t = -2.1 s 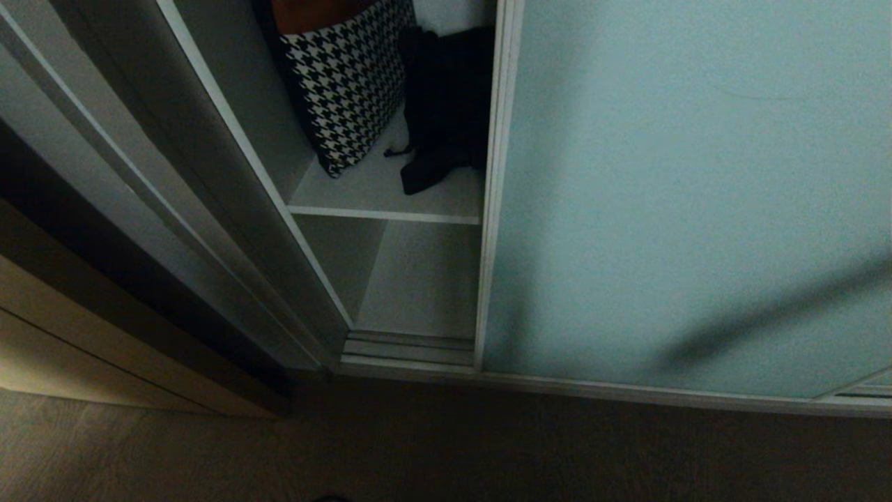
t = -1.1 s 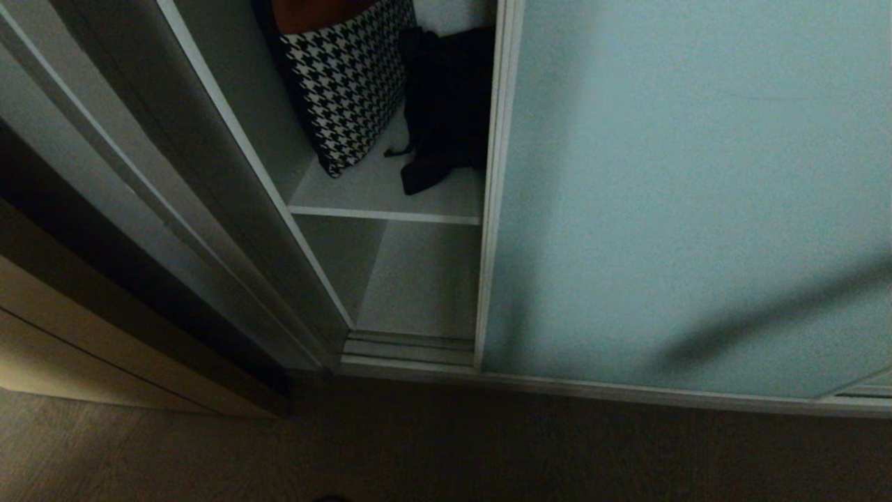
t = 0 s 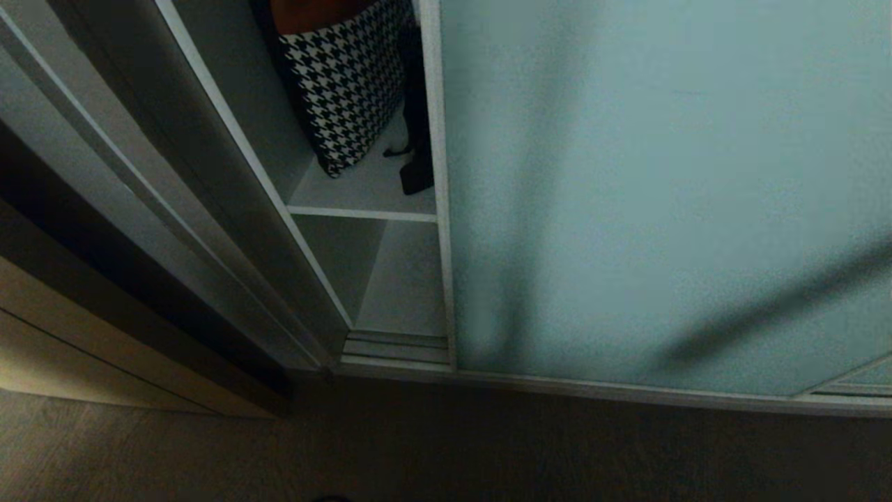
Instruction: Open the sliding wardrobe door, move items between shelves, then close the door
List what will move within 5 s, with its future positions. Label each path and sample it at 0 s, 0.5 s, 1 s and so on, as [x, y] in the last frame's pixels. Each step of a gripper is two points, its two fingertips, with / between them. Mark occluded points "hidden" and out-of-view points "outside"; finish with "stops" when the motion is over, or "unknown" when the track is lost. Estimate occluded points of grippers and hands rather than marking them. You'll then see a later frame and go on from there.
frosted sliding wardrobe door: [665, 194] [626, 190] [586, 185] [546, 180] [520, 175] stops

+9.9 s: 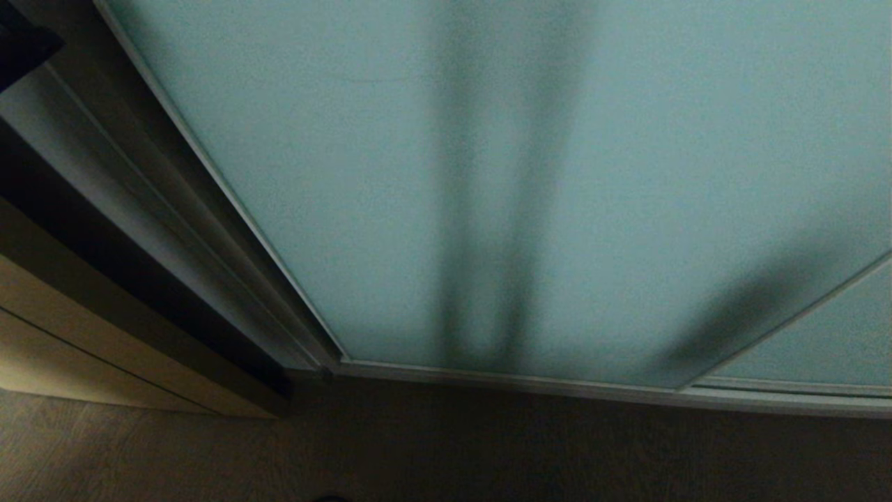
frosted sliding wardrobe door: [527, 176] [527, 176] [533, 177] [539, 178] [553, 180] [591, 185] [628, 190] [664, 194] [693, 198] [716, 203] [730, 208]
black robot gripper: [61, 42]/[28, 3] [93, 46]/[61, 3] [117, 40]/[86, 2] [141, 33]/[110, 1] [180, 26]/[150, 0] [258, 18]/[231, 0] [337, 10]/[313, 0] [426, 26]/[406, 18] [503, 40]/[487, 32] [553, 47]/[535, 41] [585, 43]/[566, 36]

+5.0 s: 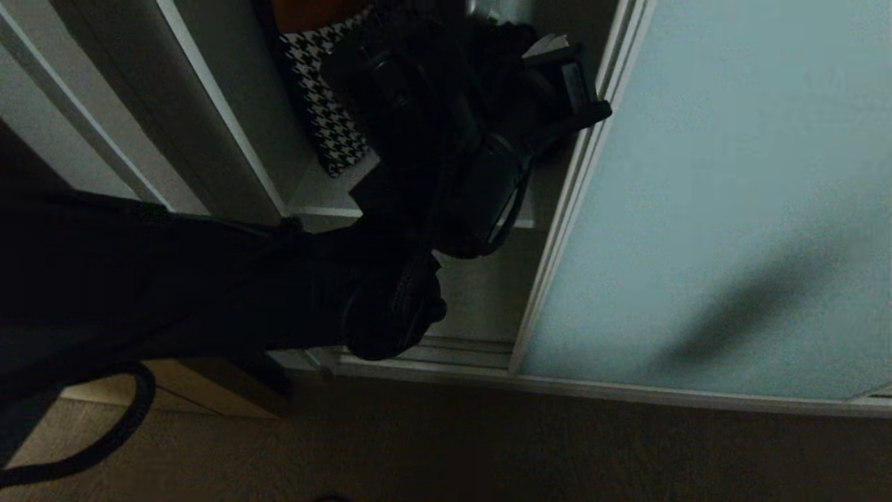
frosted sliding wardrobe door: [730, 208] [737, 210] [755, 229] [775, 248] [792, 267] [798, 286] [804, 304] [809, 320] stops
black robot gripper: [585, 43]/[566, 36] [615, 46]/[604, 39] [556, 32]/[539, 26] [489, 16]/[467, 12] [418, 13]/[390, 7] [315, 90]/[284, 56] [212, 167]/[178, 105] [269, 196]/[236, 141] [344, 135]/[318, 100] [397, 137]/[378, 105] [428, 131]/[410, 107]

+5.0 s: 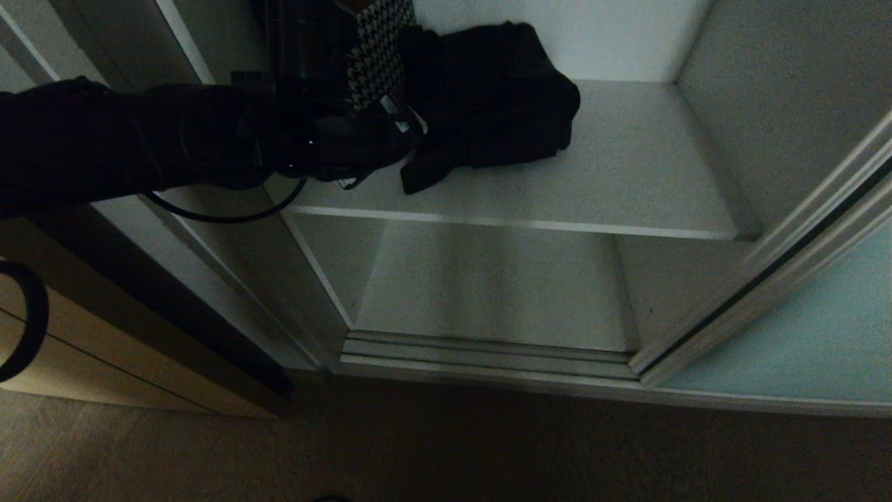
frosted sliding wardrobe door: [813, 325] [813, 325] [813, 325] [813, 325] [813, 325] [813, 325] [814, 348] [815, 367] stops
black robot gripper: [428, 131]/[410, 107] [438, 133]/[419, 115] [457, 144]/[428, 127] [460, 145]/[431, 128] [463, 144]/[433, 128] [471, 150]/[441, 134] [475, 148]/[445, 134] [475, 144]/[446, 131] [472, 143]/[445, 131] [461, 147]/[445, 136] [449, 149]/[445, 144]

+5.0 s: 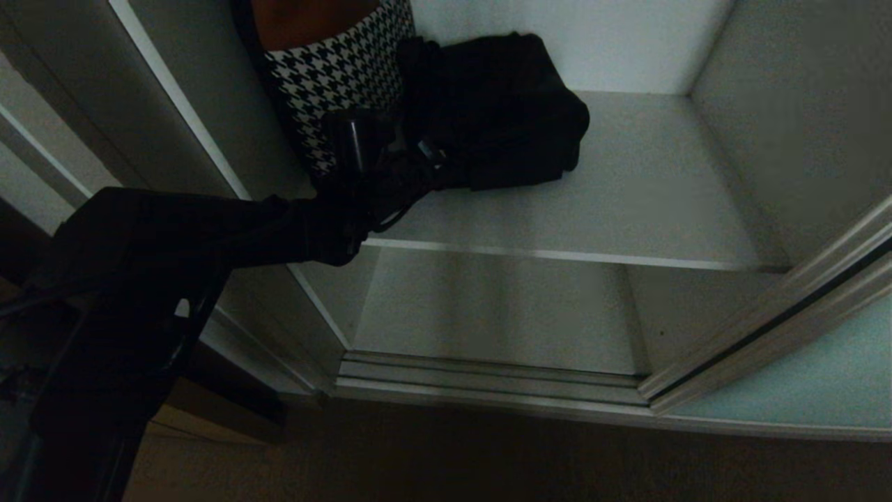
frosted sliding wardrobe door: [815, 367] [815, 367] [815, 367] [815, 367] [815, 367] [815, 367] [815, 367] [815, 367] [815, 367] [814, 348] [808, 293]
black backpack: [489, 116] [501, 127] [505, 148] [507, 170] [496, 183] [485, 192] [454, 198] [434, 199] [420, 199] [409, 198] [404, 190]
black robot gripper: [449, 149]/[445, 144] [459, 132]/[454, 126] [460, 113]/[454, 107] [457, 93]/[452, 88] [418, 79]/[413, 72] [394, 55]/[390, 47] [336, 55]/[331, 48] [306, 50]/[301, 43] [291, 40]/[285, 32] [289, 36]/[283, 27] [300, 39]/[294, 31]

